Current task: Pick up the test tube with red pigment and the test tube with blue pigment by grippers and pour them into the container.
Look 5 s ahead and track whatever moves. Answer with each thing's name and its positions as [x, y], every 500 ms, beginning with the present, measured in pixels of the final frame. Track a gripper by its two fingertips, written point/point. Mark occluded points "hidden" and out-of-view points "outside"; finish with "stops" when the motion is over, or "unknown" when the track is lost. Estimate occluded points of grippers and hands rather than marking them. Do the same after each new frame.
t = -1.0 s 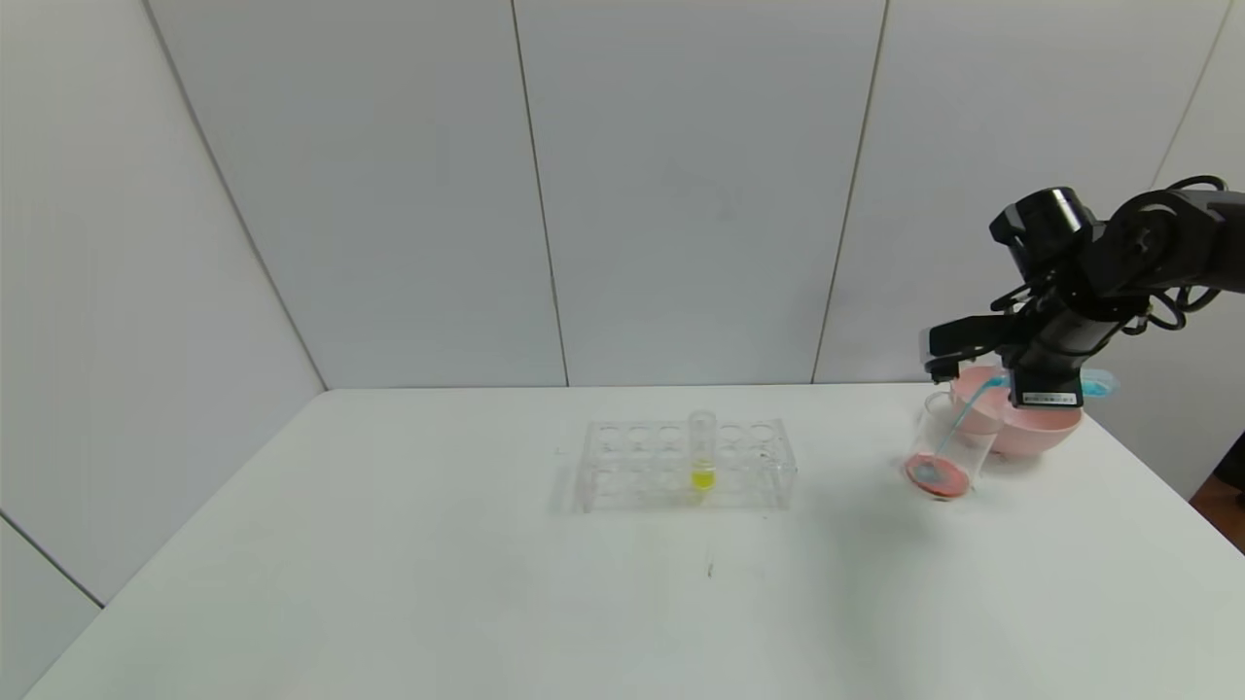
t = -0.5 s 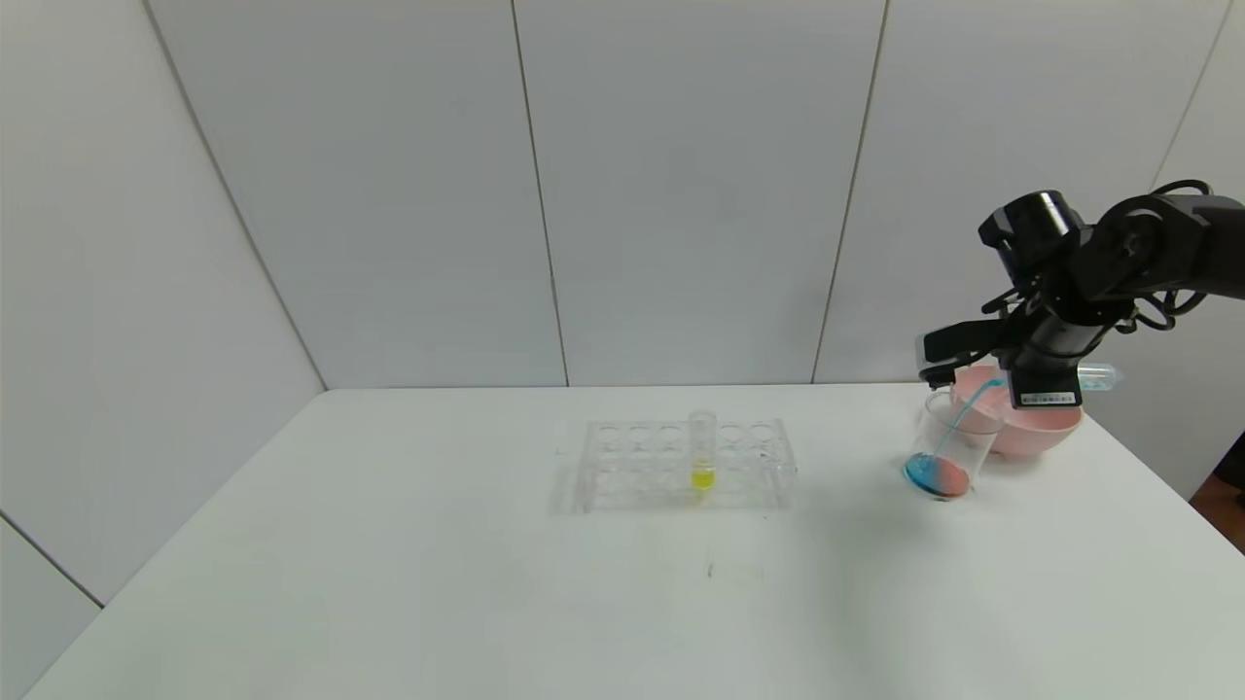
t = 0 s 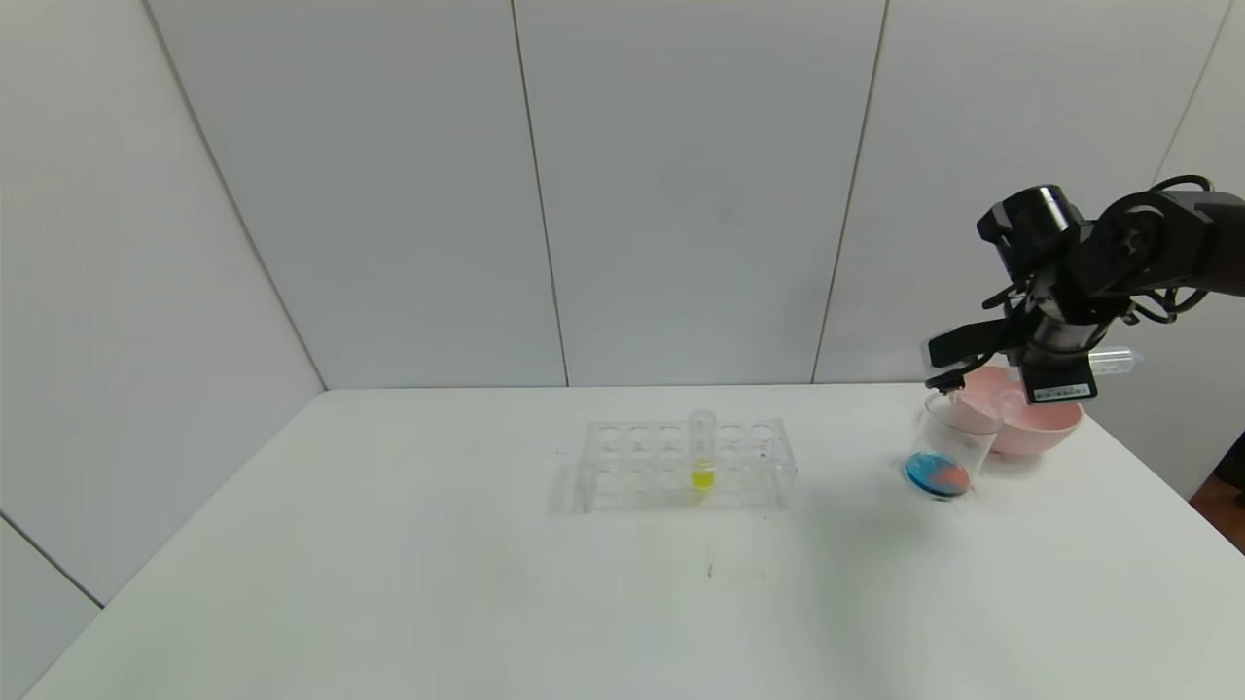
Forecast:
clear test tube for blue pigment: [1080, 362] [1068, 360] [1056, 358] [1020, 364] [966, 342] [965, 322] [1000, 345] [998, 353] [996, 372] [995, 391] [996, 402]
robot's right gripper: [1035, 383]/[1029, 361] [1036, 373]/[1028, 350] [1016, 374]/[1011, 351] [975, 365]/[980, 345] [931, 334]/[942, 322] [948, 289]/[966, 283] [985, 312]/[1005, 309] [989, 315]/[1009, 312] [1017, 313]/[1039, 312] [1018, 329]/[1039, 329] [1000, 327]/[1048, 327]

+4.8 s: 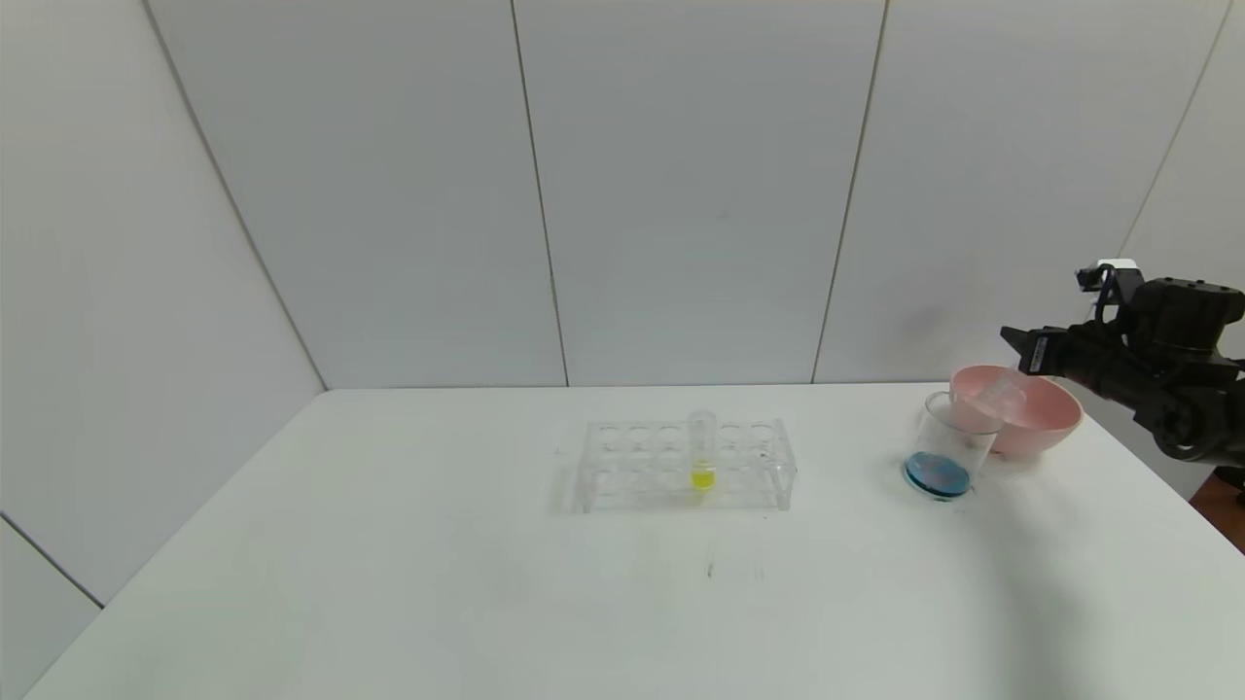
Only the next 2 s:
robot's right gripper: [1008, 330]/[1045, 330] [966, 325]/[1024, 323] [881, 304]/[948, 300] [967, 242]/[1057, 239] outside

